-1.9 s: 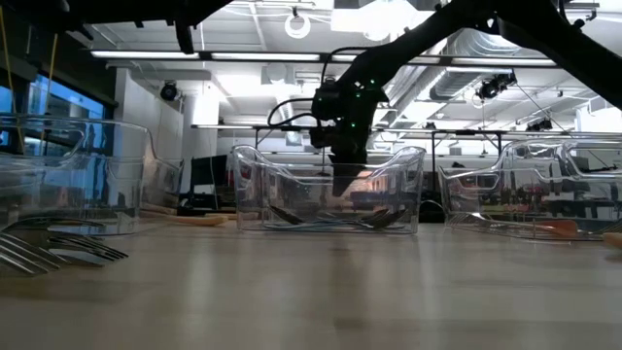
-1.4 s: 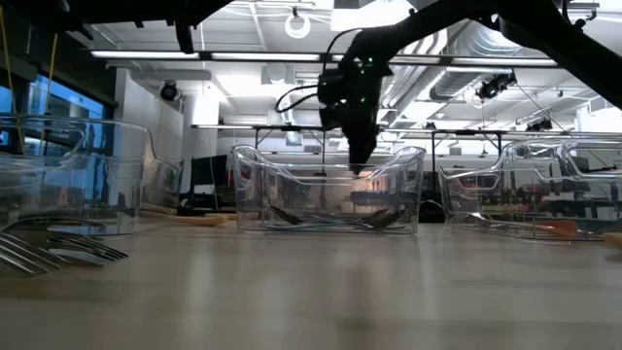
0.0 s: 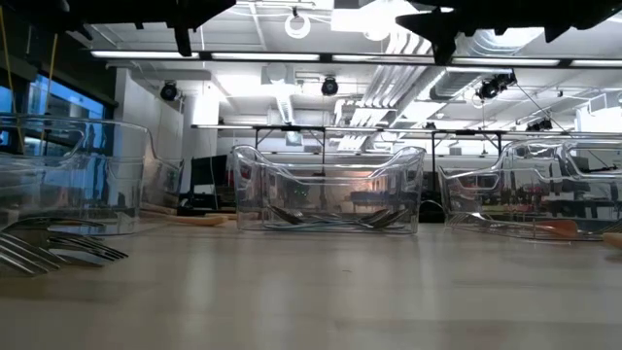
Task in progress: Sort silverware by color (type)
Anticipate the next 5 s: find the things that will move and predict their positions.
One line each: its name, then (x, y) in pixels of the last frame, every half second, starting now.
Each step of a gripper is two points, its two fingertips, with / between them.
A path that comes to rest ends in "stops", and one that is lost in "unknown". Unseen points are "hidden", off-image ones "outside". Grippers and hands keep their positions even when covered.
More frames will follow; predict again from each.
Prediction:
wooden-handled fork: (616, 240) (616, 240) (616, 240) (616, 240) (616, 240) (620, 239) hidden (555, 107) (444, 74) (332, 41) (305, 46)
robot's left gripper: (237, 0)/(237, 0) (237, 0)/(237, 0) (237, 0)/(237, 0) (237, 0)/(237, 0) (237, 1)/(237, 1) (238, 4)/(238, 4) (237, 4)/(237, 4) (238, 4)/(238, 4) outside (284, 9)/outside (304, 11)/outside
robot's right gripper: outside/(394, 20) (399, 1)/(394, 21) outside/(415, 8) (604, 27)/outside outside outside outside (491, 101)/(492, 107) (333, 38)/(334, 41) (325, 29)/(326, 31) (300, 28)/(300, 31)

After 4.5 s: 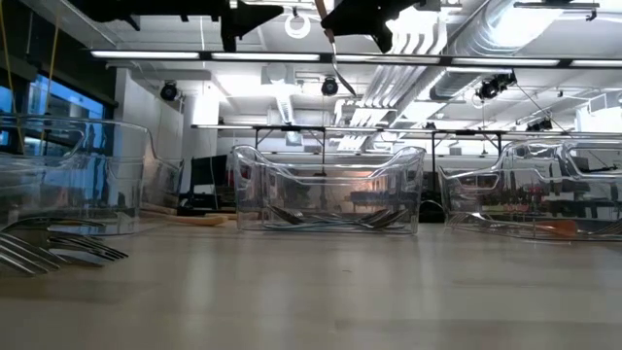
wooden-handled fork: (332, 41) (305, 46) (305, 46) (282, 46) (240, 40) (237, 31) (225, 32) (217, 28) (163, 53) (76, 117) (58, 173)
robot's left gripper: (284, 9)/outside (304, 11)/outside (314, 3)/outside (295, 12)/(296, 6) outside outside outside outside (192, 15)/(193, 8) (138, 116)/(143, 111) (107, 167)/(118, 161)
robot's right gripper: (325, 29)/(326, 31) (300, 28)/(300, 31) (300, 28)/(300, 31) (312, 29)/(316, 44) (366, 43)/(369, 58) (371, 28)/(372, 51) stops

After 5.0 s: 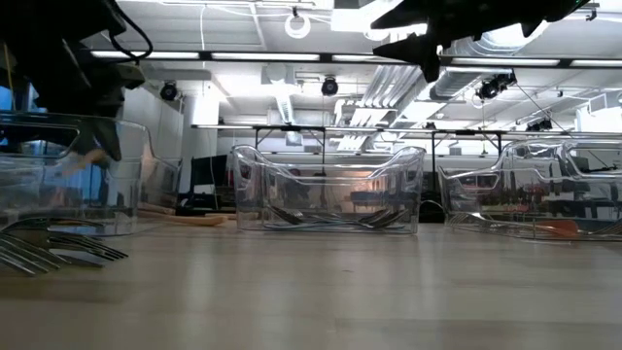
silver metal fork: (340, 220) (340, 220) (340, 220) (340, 220) (340, 220) (340, 220) (340, 220) (338, 220) (327, 221) stops
wooden-handled fork: (58, 173) (64, 220) stops
clear plastic bin: (328, 191) (328, 191) (328, 191) (328, 191) (328, 191) (328, 191) (328, 191) (326, 191) (315, 191) stops
robot's left gripper: (107, 167)/(118, 161) (122, 143)/(137, 131) (203, 0)/outside outside (211, 11)/outside (215, 80)/(221, 72) (224, 156)/(222, 151) (218, 199)/(213, 195) (220, 217)/(214, 214) (221, 213)/(216, 210) (220, 194)/(216, 191)
robot's right gripper: (371, 30)/(373, 52) (371, 29)/(373, 52) (368, 9)/(370, 32) (368, 8)/(370, 31) (368, 11)/(370, 33) (368, 18)/(372, 40) (368, 21)/(373, 43) (369, 31)/(374, 53) stops

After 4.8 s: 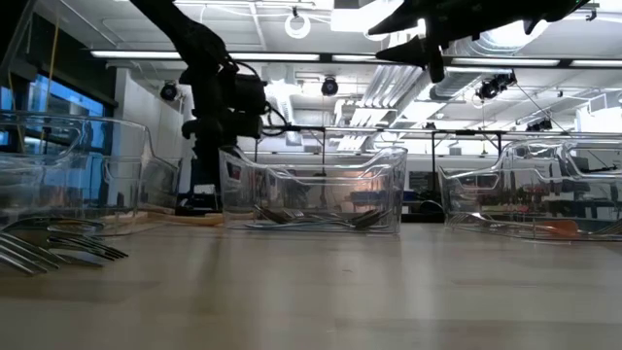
silver metal fork: (325, 221) (325, 221) (325, 221) (325, 221) (325, 221) (333, 221) stops
clear plastic bin: (313, 192) (313, 192) (313, 192) (313, 192) (313, 192) (322, 191) stops
robot's left gripper: (226, 191)/(222, 189) (218, 200)/(214, 198) (219, 196)/(219, 196) (228, 193)/(228, 193) (231, 193)/(231, 193) (240, 192)/(240, 192) (227, 184)/(227, 184) (218, 205)/(218, 205) (209, 206)/(209, 206) (212, 207)/(212, 207) (214, 213)/(214, 213)
robot's right gripper: (370, 35)/(375, 56) (370, 36)/(376, 56) (370, 36)/(376, 56) (370, 37)/(376, 58) (370, 40)/(377, 60) (371, 44)/(378, 64) (372, 50)/(379, 69) (372, 53)/(379, 72) (362, 76)/(371, 95) stops

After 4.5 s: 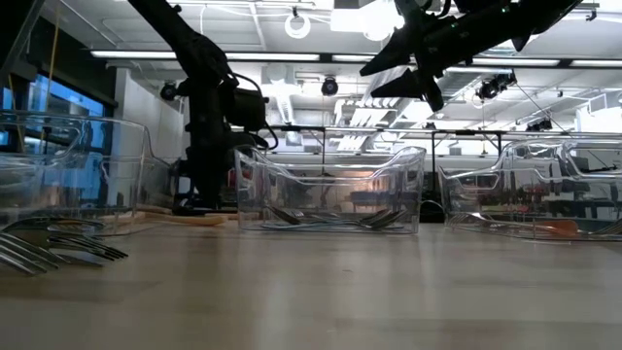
silver metal fork: (340, 221) (338, 220) (335, 218) (331, 219) stops
wooden-handled fork: (64, 220) (64, 220) (64, 220) (64, 220) (64, 220) (64, 220) (68, 220) (87, 220) (109, 220) (134, 221) (167, 221)
clear plastic bin: (328, 191) (326, 189) (324, 188) (320, 189) stops
clear plastic bin: (70, 175) (70, 175) (70, 175) (70, 175) (70, 175) (70, 175) (71, 175) (76, 176) (85, 177) (102, 178) (137, 179)
robot's left gripper: (211, 207)/(211, 207) (213, 212)/(213, 212) (217, 216)/(217, 216) (222, 211)/(222, 211) (224, 198)/(224, 198) (237, 176)/(237, 176) (220, 199)/(220, 199) (207, 223)/(207, 223) (219, 218)/(219, 218) (221, 215)/(221, 215) (230, 198)/(230, 198)

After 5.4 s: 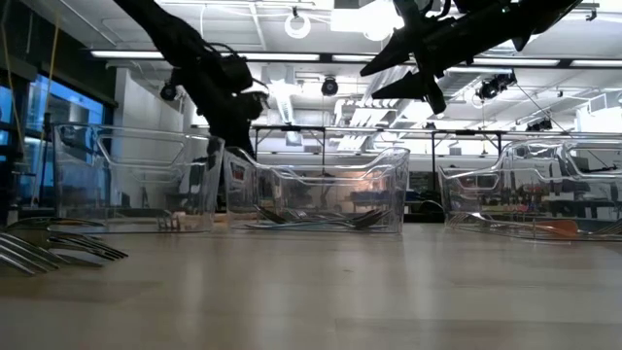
wooden-handled fork: (167, 221) (166, 221) (147, 221) (111, 221) (64, 221) stops
clear plastic bin: (137, 179) (135, 179) (115, 177) (85, 175) (68, 174) stops
robot's left gripper: (254, 165)/(254, 165) (230, 175)/(230, 175) (223, 180)/(223, 180) (201, 177)/(201, 177) (163, 133)/(163, 133) (240, 25)/(240, 25) (236, 82)/(239, 81) (230, 143)/(244, 138) (221, 185)/(235, 182) (202, 219)/(217, 219) (202, 219)/(210, 220)

